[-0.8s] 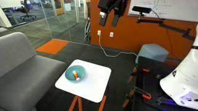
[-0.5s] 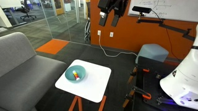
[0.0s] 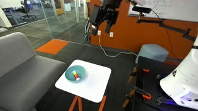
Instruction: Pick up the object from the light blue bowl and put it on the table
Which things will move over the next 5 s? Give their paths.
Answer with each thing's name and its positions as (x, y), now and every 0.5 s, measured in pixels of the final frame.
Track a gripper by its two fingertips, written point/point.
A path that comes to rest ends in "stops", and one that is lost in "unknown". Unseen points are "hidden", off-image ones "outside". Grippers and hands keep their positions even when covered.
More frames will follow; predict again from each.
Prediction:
glue stick: (76, 75) (76, 75) (76, 75) (76, 75) (76, 75) (76, 75) (76, 75) (76, 75) (76, 64) (86, 59) (91, 64)
gripper: (105, 32)/(94, 34) (90, 52)/(79, 56) (81, 63)/(70, 66) (80, 67)/(70, 71) (82, 70)/(72, 74) (82, 72)/(73, 76) (81, 74)/(73, 77) (78, 75)/(75, 77) (78, 66)/(74, 68) (86, 58)/(83, 59) (93, 65)/(90, 65)

